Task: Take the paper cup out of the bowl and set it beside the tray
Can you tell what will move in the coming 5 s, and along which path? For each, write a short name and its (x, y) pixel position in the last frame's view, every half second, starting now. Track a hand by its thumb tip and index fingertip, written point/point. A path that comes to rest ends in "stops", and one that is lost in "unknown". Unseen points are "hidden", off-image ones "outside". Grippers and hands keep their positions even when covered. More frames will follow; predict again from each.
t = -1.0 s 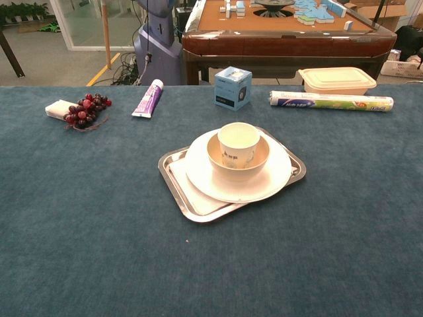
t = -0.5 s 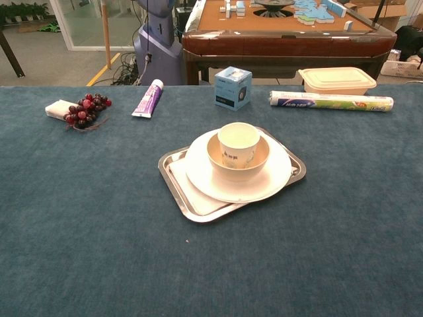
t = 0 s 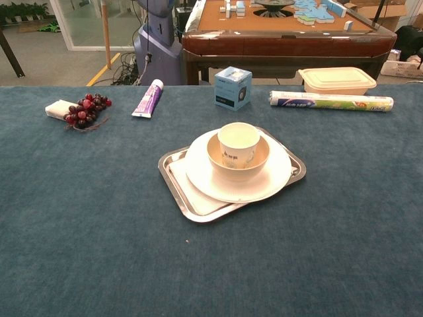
white paper cup: (239, 147) (239, 147) (239, 147) (239, 147) (239, 147) (239, 147) (239, 147) (239, 147) (239, 145) (237, 127) (272, 104)
right robot hand: outside outside outside (366, 147)/(327, 98) (315, 146)/(278, 100) (269, 147)/(235, 103) (254, 157)/(220, 114) (248, 161)/(218, 124) (245, 156)/(227, 129) (242, 137)/(224, 109) (279, 114)/(258, 82)

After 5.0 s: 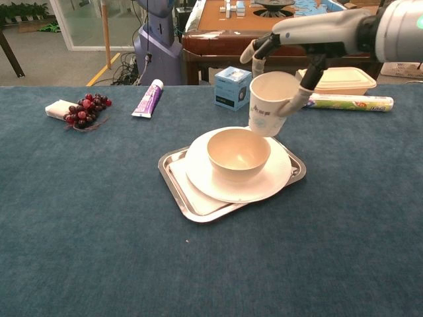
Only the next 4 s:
white paper cup: (272, 104) (345, 124) (361, 162) (346, 183) (333, 185) stops
right robot hand: (279, 114)/(258, 82) (354, 138)/(326, 101) (370, 177)/(342, 144) (356, 197)/(328, 164) (353, 195)/(312, 153) (381, 169)/(327, 115) (422, 127)/(368, 76) outside outside

